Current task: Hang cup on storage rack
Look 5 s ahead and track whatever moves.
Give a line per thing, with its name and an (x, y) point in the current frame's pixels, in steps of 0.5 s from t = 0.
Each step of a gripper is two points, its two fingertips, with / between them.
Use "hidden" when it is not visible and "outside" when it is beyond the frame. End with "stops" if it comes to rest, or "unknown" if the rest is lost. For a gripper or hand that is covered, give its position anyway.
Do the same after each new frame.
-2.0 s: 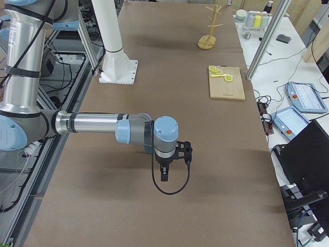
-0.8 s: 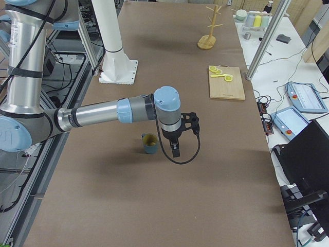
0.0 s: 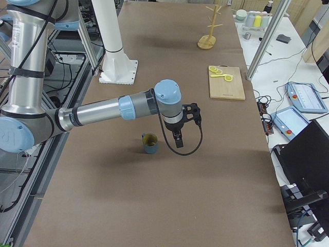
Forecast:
blue cup with yellow interior: (150, 144) (150, 144) (150, 144) (150, 144) (152, 142) (156, 140) (171, 127) (190, 106) (191, 81) (182, 68) (179, 69)
robot's right gripper: (176, 128)/(180, 145) (166, 130)/(168, 146) (158, 134)/(160, 148) (154, 139)/(156, 150) (152, 147)/(154, 155) (156, 147)/(156, 148) (169, 134)/(169, 135) (191, 111)/(191, 111) (187, 83)/(187, 83) (179, 71)/(178, 71) (175, 71)/(175, 71)

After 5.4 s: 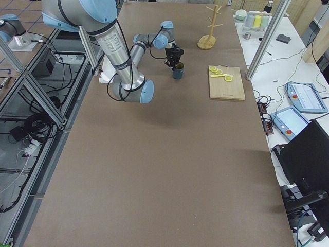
robot's left gripper: outside outside outside (191, 5)/(186, 7) (191, 27)/(186, 30) (186, 51)/(180, 55) (179, 61)/(173, 65) (179, 66)/(175, 68) (182, 65)/(180, 66) stops
robot's right gripper: (175, 71)/(174, 72) (182, 70)/(177, 75) (196, 77)/(192, 85) (202, 100)/(203, 111) (191, 129)/(193, 145) (182, 152)/(183, 170) (187, 162)/(187, 181) stops

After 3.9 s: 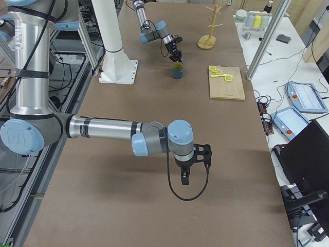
blue cup with yellow interior: (177, 70) (177, 71) (177, 71) (177, 71) (178, 71) (178, 71) (179, 70) (183, 67) (195, 56) (204, 41) (214, 27)
robot's left gripper: (181, 65)/(179, 67) (183, 65)/(181, 66) (183, 66)/(180, 67) (183, 66)/(180, 68) (183, 67)/(180, 68) (183, 68)/(181, 70) (183, 69)/(182, 70) (186, 66)/(186, 66) (197, 56)/(197, 56) (205, 41)/(205, 41) (211, 31)/(211, 31)

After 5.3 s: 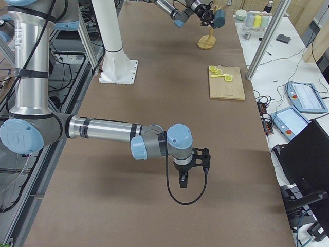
blue cup with yellow interior: (219, 19) (221, 16) (223, 14) (224, 14) (222, 15) (220, 16) (217, 17) (216, 17) stops
robot's left gripper: (213, 28)/(214, 28) (216, 24)/(217, 24) (218, 23)/(219, 22) (219, 23)/(219, 23) (217, 23)/(217, 22) (215, 23)/(215, 23) (213, 26)/(213, 26) (211, 26)/(211, 26) stops

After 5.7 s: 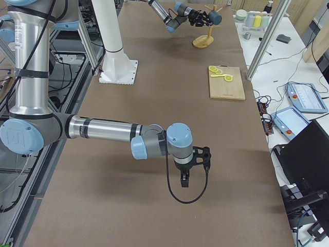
robot's left gripper: (209, 26)/(210, 25) (205, 29)/(211, 20) (204, 27)/(210, 17) (201, 22)/(207, 11) (190, 27)/(195, 16) (185, 31)/(185, 22) (184, 29)/(181, 27) (186, 26)/(180, 30) (191, 16)/(186, 24) (193, 4)/(189, 12) outside/(185, 1)

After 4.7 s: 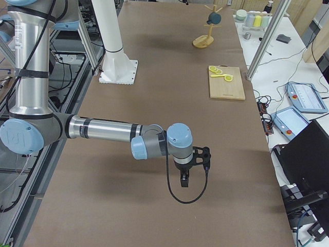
robot's left gripper: outside/(187, 6) outside outside stops
robot's right gripper: (187, 165)/(186, 184) (186, 166)/(186, 184) (186, 165)/(186, 184) (185, 165)/(186, 183) (185, 164)/(186, 182) (184, 164)/(186, 182) (185, 163)/(188, 180) (179, 156)/(184, 173) (173, 157)/(177, 174) stops

